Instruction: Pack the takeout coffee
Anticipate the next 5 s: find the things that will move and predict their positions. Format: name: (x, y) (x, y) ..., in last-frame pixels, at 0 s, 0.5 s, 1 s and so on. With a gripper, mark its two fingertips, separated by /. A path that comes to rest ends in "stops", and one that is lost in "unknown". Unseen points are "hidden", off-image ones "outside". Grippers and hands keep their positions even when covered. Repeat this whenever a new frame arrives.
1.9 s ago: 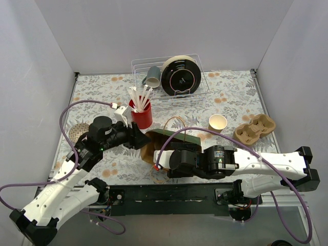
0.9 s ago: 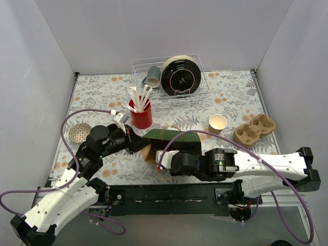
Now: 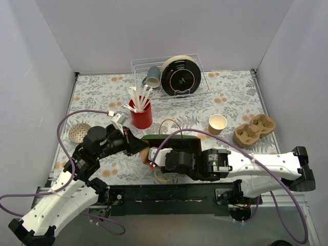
green paper bag: (171, 150) (179, 139) (186, 136) (186, 137) (186, 137) (185, 137) (185, 137) (187, 140) (187, 142) (186, 141) (185, 139)
robot's left gripper: (148, 144)/(149, 144) (158, 133)/(159, 133) (166, 135)/(167, 136) (165, 136)/(166, 136) (165, 135)/(166, 136) (164, 136)/(165, 137) stops
robot's right gripper: (174, 156)/(177, 140) (192, 142)/(196, 127) (196, 139)/(199, 124) (192, 145)/(192, 129) (195, 146)/(193, 131) (194, 143)/(190, 129) (189, 141)/(185, 127) (194, 147)/(191, 133) (193, 147)/(191, 133) (193, 145)/(191, 131) (193, 143)/(192, 128)

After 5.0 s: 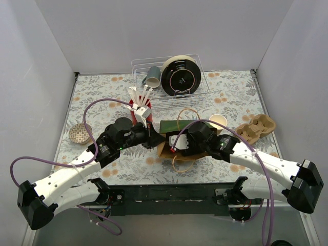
green paper bag: (185, 139) (185, 140) (184, 140) (183, 137) (183, 136) (183, 135) (184, 135) (186, 136) (186, 135) stops
robot's right gripper: (192, 143)/(192, 128) (191, 141)/(192, 127) (191, 141)/(191, 127) (188, 138)/(188, 124) (189, 137)/(189, 123) (188, 135)/(188, 122) (188, 136)/(189, 122) (190, 139)/(191, 122) (192, 140)/(194, 123) (191, 138)/(194, 120) (191, 136)/(193, 119)

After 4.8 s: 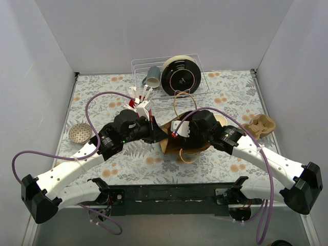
robot's left gripper: (168, 136)/(168, 136) (168, 136)/(168, 136) (168, 136)/(169, 136) (168, 136)/(169, 136) (168, 133)/(169, 133) (165, 131)/(169, 130) (159, 121)/(173, 121) (146, 99)/(166, 98) (127, 98)/(140, 94) (130, 91)/(138, 90) (135, 88)/(142, 86)
robot's right gripper: (191, 137)/(193, 119) (191, 136)/(194, 119) (190, 133)/(194, 114) (189, 130)/(193, 113) (185, 125)/(190, 110) (183, 117)/(189, 102) (183, 104)/(193, 92) (179, 90)/(192, 82) (181, 98)/(193, 90) (183, 102)/(194, 95) (187, 104)/(198, 96)

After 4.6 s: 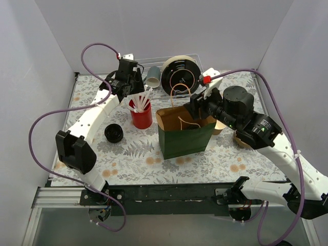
white wrapped straw: (138, 104) (138, 104) (138, 103) (138, 99) (138, 80) (149, 58) (164, 93) (169, 116) (176, 129) (182, 133) (186, 133)
robot's left gripper: (133, 89)/(141, 88) (134, 88)/(142, 86) (138, 89)/(140, 89) (138, 81)/(139, 81) (131, 66)/(132, 66) (135, 37)/(136, 37) (155, 70)/(155, 70) (161, 100)/(162, 100) (163, 99)/(170, 102) (153, 91)/(165, 96) (140, 93)/(154, 99)
robot's right gripper: (184, 104)/(195, 96) (189, 104)/(200, 96) (190, 104)/(201, 95) (191, 104)/(202, 95) (193, 102)/(204, 95) (198, 99)/(209, 93) (202, 99)/(213, 93) (201, 101)/(212, 95) (202, 101)/(213, 96) (191, 105)/(210, 98) (196, 106)/(213, 103)

